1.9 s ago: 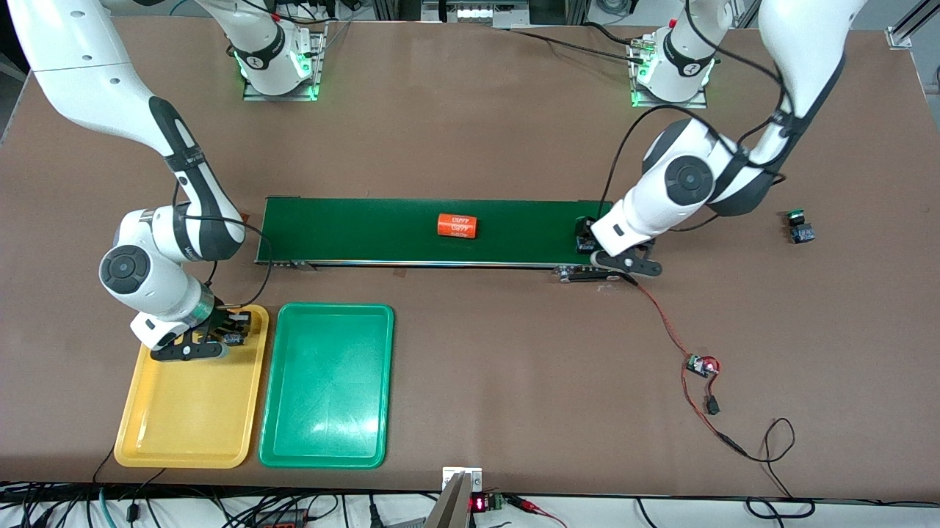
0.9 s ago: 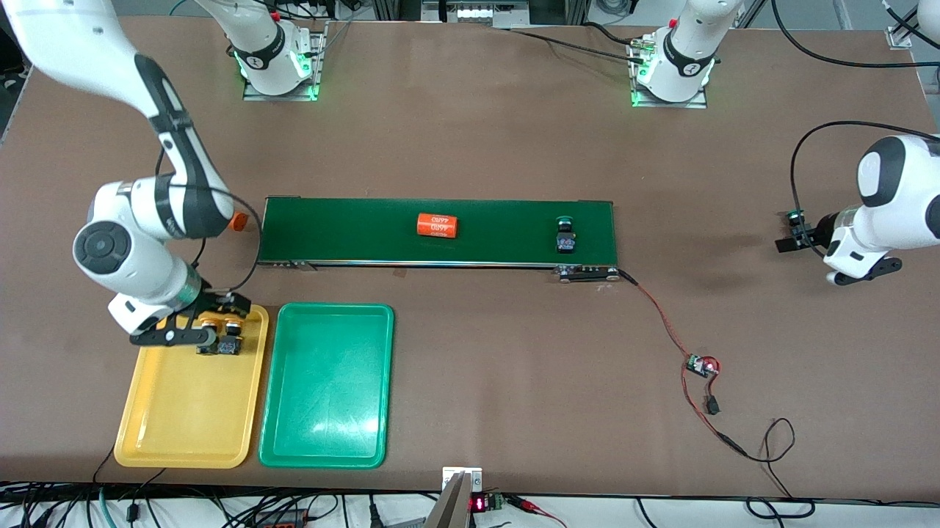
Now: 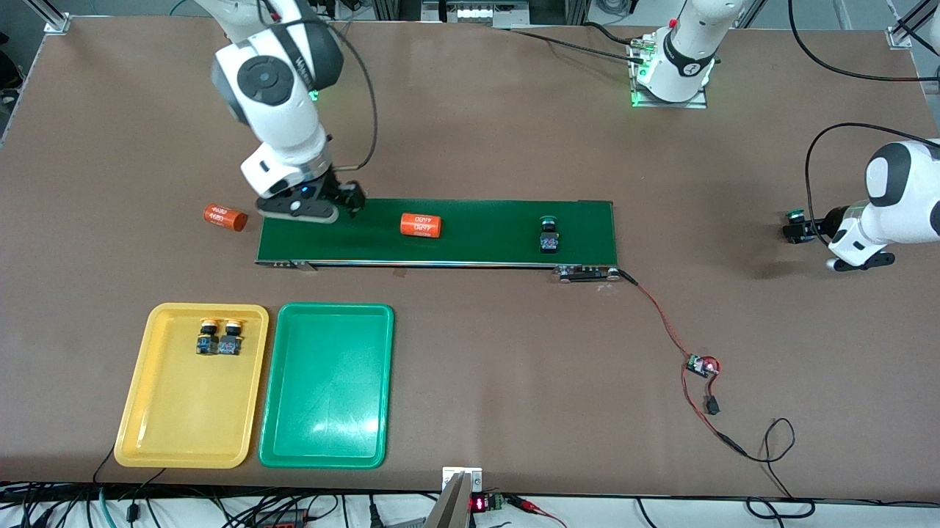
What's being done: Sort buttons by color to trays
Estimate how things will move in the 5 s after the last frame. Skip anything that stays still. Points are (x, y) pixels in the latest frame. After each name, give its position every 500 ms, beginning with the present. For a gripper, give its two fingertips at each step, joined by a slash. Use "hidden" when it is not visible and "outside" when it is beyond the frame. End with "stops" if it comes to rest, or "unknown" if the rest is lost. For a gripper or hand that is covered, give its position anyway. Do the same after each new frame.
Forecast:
orange cylinder: (420, 226) (411, 226) (401, 225) (391, 224) (382, 224) (373, 224) (363, 224) (353, 224) hidden hidden hidden
green-capped push button: (548, 235) (539, 235) (529, 235) (520, 235) (510, 235) (501, 234) (491, 233) (481, 233) (472, 233) (463, 233) (453, 233)
green-capped push button: (799, 226) (799, 226) (771, 239) (712, 241) (626, 222) (594, 221) (585, 224) (586, 230) (583, 236) (579, 239) (569, 238)
robot's left gripper: (786, 230)/(821, 225) (789, 228)/(807, 226) (777, 240)/(794, 240) (702, 245)/(720, 249) (614, 217)/(633, 221) (589, 222)/(607, 225) (576, 224)/(593, 227) (582, 231)/(599, 233) (576, 240)/(607, 245) (582, 233)/(625, 239) (656, 235)/(707, 232)
robot's right gripper: (305, 212)/(349, 217) (338, 197)/(381, 202) (344, 199)/(386, 205) (351, 199)/(393, 202) (355, 199)/(396, 201) (344, 210)/(385, 214) (326, 234)/(368, 240) (331, 242)/(373, 247) stops

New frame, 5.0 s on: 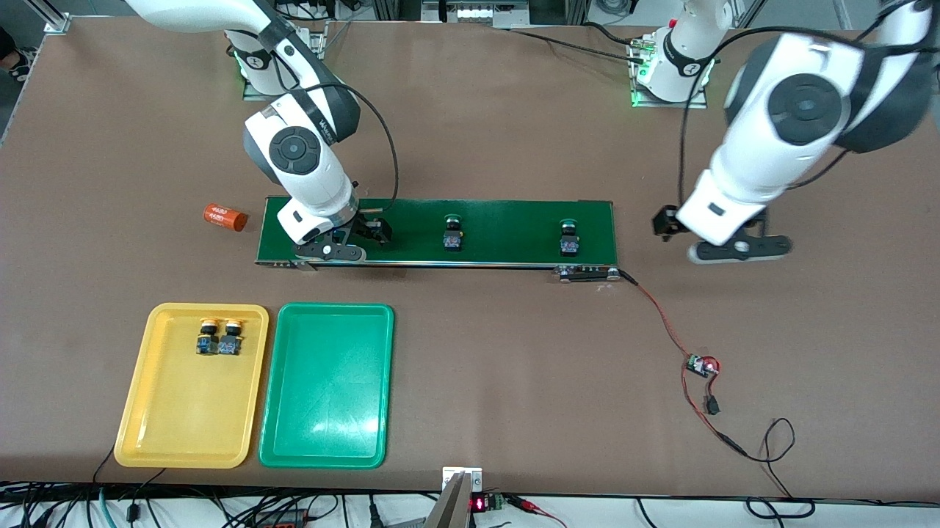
orange cylinder: hidden hidden hidden hidden (288, 223) (279, 223) (270, 223) (262, 222) (248, 219) hidden hidden
green-capped push button: (452, 233) (443, 233) (434, 233) (425, 233) (416, 233) (407, 232) (399, 232) (390, 232) (378, 234) (311, 295) (286, 354)
green-capped push button: (568, 238) (560, 238) (551, 238) (541, 238) (532, 238) (524, 238) (515, 238) (506, 238) (497, 238) (487, 238) (477, 238)
robot's left gripper: (664, 236)/(716, 232) (746, 225)/(808, 215) (837, 222)/(900, 216) (824, 230)/(884, 225) (814, 238)/(875, 234) (801, 215)/(860, 211) (816, 167)/(876, 161) (825, 245)/(881, 238) (817, 255)/(876, 251) (824, 242)/(885, 238) (811, 237)/(871, 234)
robot's right gripper: (338, 240)/(379, 245) (338, 241)/(378, 245) (333, 243)/(374, 247) (331, 244)/(371, 249) (356, 232)/(396, 235) (363, 228)/(403, 232) (367, 231)/(408, 235) (370, 231)/(410, 235) (378, 239)/(396, 241) (323, 286)/(342, 290) (281, 360)/(300, 362)

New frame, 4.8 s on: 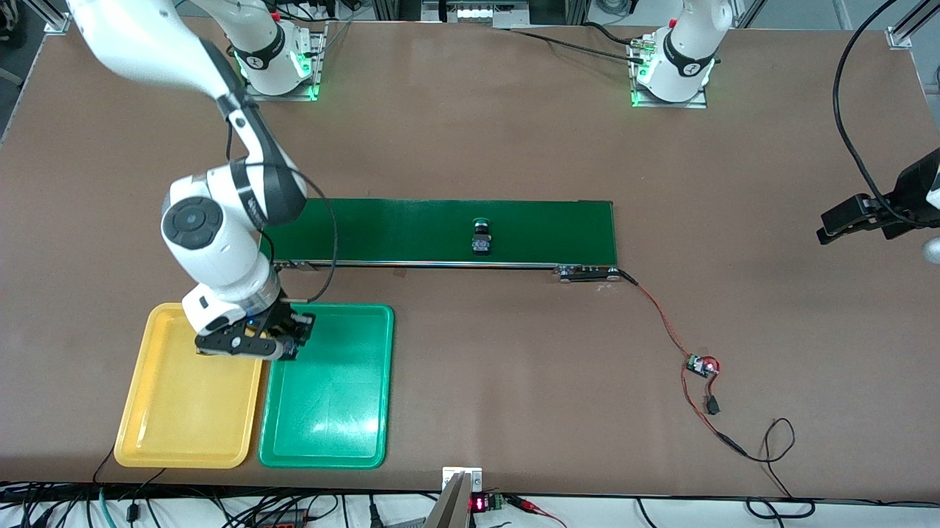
green-capped push button: (279, 342) (299, 378) (309, 379) stops
green-capped push button: (480, 238) (472, 238) (463, 237) (455, 236) (446, 236) (437, 236) (428, 236) (419, 236) (410, 236) (394, 249) (355, 308)
robot's left gripper: (821, 239)/(881, 234) (797, 236)/(858, 234) (818, 238)/(879, 233) (829, 239)/(890, 233) (831, 240)/(892, 234) (833, 242)/(894, 236) (833, 243)/(894, 236) (834, 243)/(894, 237) (837, 251)/(897, 244) (835, 251)/(895, 245) (846, 252)/(906, 244)
robot's right gripper: (282, 341)/(301, 343) (295, 376)/(313, 376) (292, 376)/(327, 377) (286, 312)/(328, 315) (339, 242)/(381, 247) (369, 230)/(410, 232) (382, 223)/(423, 224) (385, 222)/(425, 222) (390, 224)/(429, 224) (400, 232)/(416, 232) (365, 275)/(380, 276)

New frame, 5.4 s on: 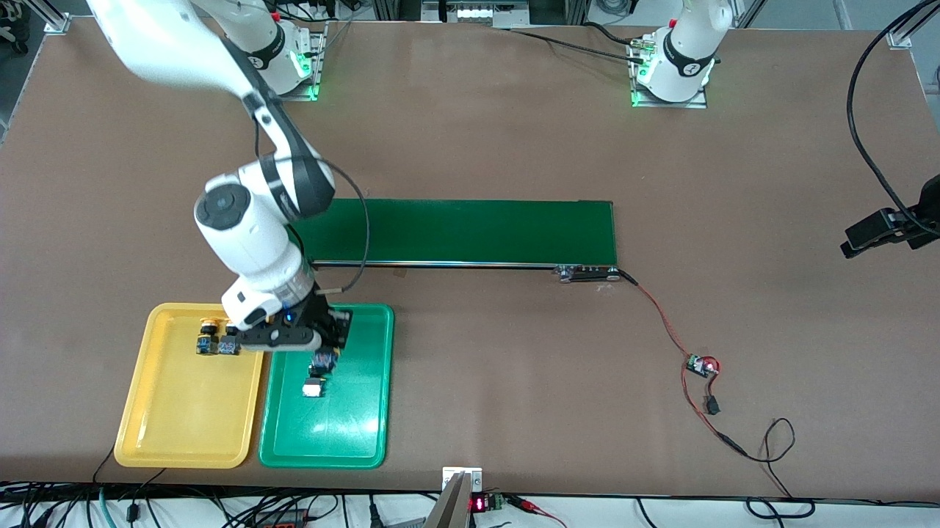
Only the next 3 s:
green-capped push button: (323, 356) (338, 371) (353, 386) (360, 393) stops
robot's left gripper: (845, 253)/(906, 245) (845, 253)/(905, 245) (845, 253)/(905, 245) (838, 252)/(898, 245) (813, 240)/(872, 237) (814, 230)/(874, 228) (817, 230)/(877, 228)
robot's right gripper: (326, 346)/(341, 346) (352, 378)/(366, 376) (317, 367)/(359, 364) (216, 267)/(269, 270) (86, 167)/(143, 177) (80, 154)/(137, 164) (95, 156)/(152, 164)

